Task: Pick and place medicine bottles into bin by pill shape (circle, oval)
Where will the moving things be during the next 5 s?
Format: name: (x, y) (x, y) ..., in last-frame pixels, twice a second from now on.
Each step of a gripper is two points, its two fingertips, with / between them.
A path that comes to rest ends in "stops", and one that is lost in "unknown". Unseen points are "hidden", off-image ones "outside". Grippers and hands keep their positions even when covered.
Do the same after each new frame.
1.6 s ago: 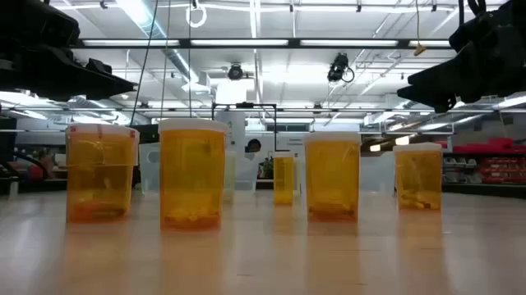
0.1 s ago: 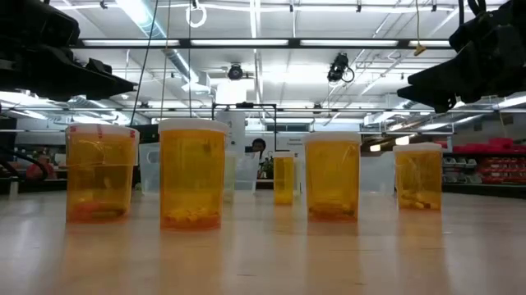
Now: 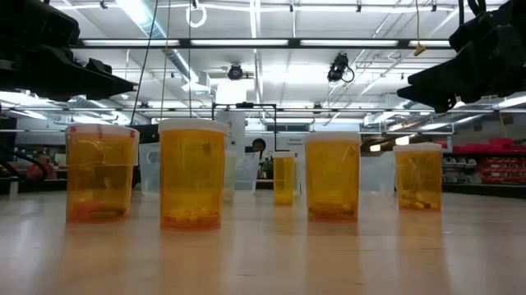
robot's left gripper: (132, 88)/(117, 86) (132, 88)/(117, 86) (132, 87)/(117, 85) (134, 83)/(122, 66) (135, 90)/(125, 79) (167, 100)/(164, 94) (200, 108)/(197, 101) (216, 114)/(212, 105) (241, 138)/(244, 131) (261, 137)/(267, 131) (242, 141)/(241, 138)

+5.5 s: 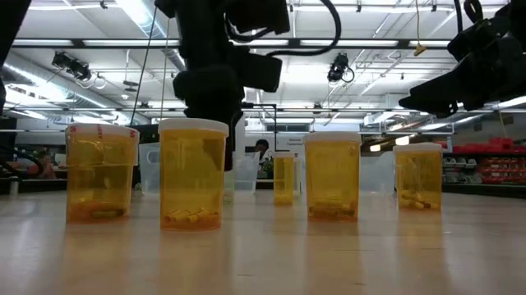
pale translucent pill bottle: (226, 177) (226, 177) (224, 175) (225, 153) (226, 137) (222, 141) hidden hidden hidden hidden hidden
robot's left gripper: (231, 168)/(228, 172) (229, 175)/(228, 178) (228, 171)/(228, 172) (227, 152)/(228, 153) (234, 126)/(236, 125) (228, 123)/(231, 123) (220, 133)/(225, 134) (212, 158)/(218, 158) (214, 171)/(220, 172) stops

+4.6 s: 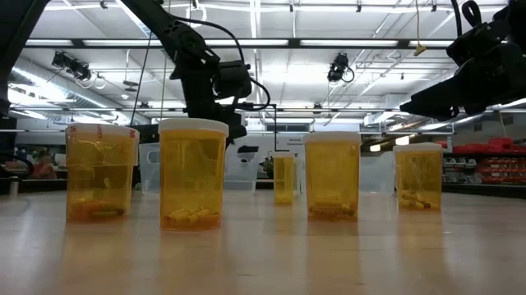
pale translucent pill bottle: (293, 175) (293, 175) (293, 175) (293, 175) (293, 175) (293, 175) (293, 175) (293, 175) (290, 172) (273, 152) (253, 129)
robot's left gripper: (212, 175)/(219, 176) (215, 171)/(226, 173) (217, 160)/(228, 162) (241, 140)/(252, 138) (271, 146)/(282, 142) (292, 147)/(300, 141) (297, 164)/(303, 161) (296, 166)/(300, 164) (296, 164)/(299, 163) (284, 137)/(287, 134) (246, 115)/(247, 114)
robot's right gripper: (410, 101)/(400, 111) (410, 101)/(400, 111) (410, 101)/(400, 111) (410, 101)/(400, 111) (411, 102)/(400, 112) (412, 110)/(401, 118) (412, 111)/(401, 120) (412, 115)/(401, 122) stops

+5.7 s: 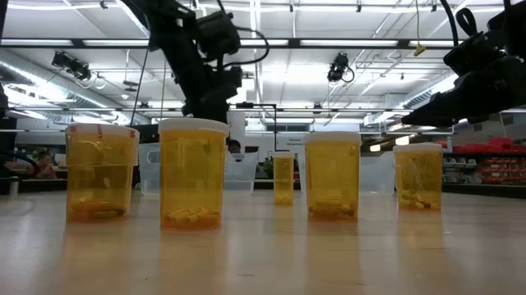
pale translucent pill bottle: hidden (222, 162) (228, 169) stops
slim amber pill bottle: (284, 179) (284, 179) (284, 179) (284, 179) (284, 179) (284, 179) (284, 179) (284, 179) (284, 179) (280, 172) (264, 139)
robot's left gripper: (224, 143)/(228, 143) (224, 157)/(229, 156) (227, 162)/(233, 161) (227, 163)/(234, 162) (227, 163)/(235, 162) (242, 146)/(250, 145) (263, 141)/(272, 136) (299, 144)/(305, 138) (296, 159)/(301, 157) (290, 174)/(293, 174) (280, 156)/(282, 154)

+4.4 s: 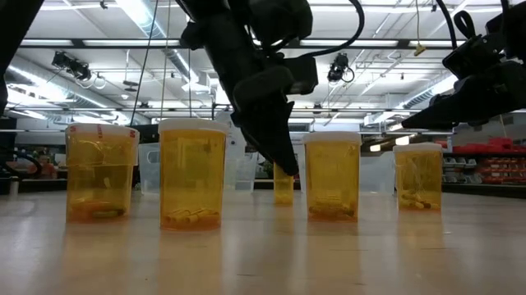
slim amber pill bottle: (284, 179) (267, 145) (247, 112) (220, 120) hidden hidden hidden hidden hidden hidden hidden
robot's left gripper: (290, 174)/(294, 174) (285, 170)/(287, 169) (254, 110)/(256, 109) (226, 115)/(227, 116) (192, 132)/(193, 135) (179, 156)/(183, 156) (171, 166)/(177, 167) (171, 166)/(178, 166) (186, 152)/(193, 152) (217, 135)/(225, 132) (277, 142)/(285, 139)

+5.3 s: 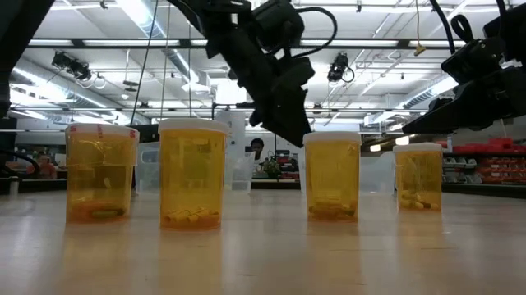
pale translucent pill bottle: hidden hidden hidden hidden hidden hidden hidden hidden (255, 131) (230, 136) hidden
robot's left gripper: (304, 146)/(312, 142) (336, 145)/(344, 140) (354, 147)/(363, 143) (351, 165)/(360, 162) (350, 166)/(358, 164) (350, 166)/(356, 164) (335, 156)/(340, 154) (299, 153)/(302, 152) (265, 129)/(267, 129) (238, 119)/(239, 120) (218, 141)/(218, 144)

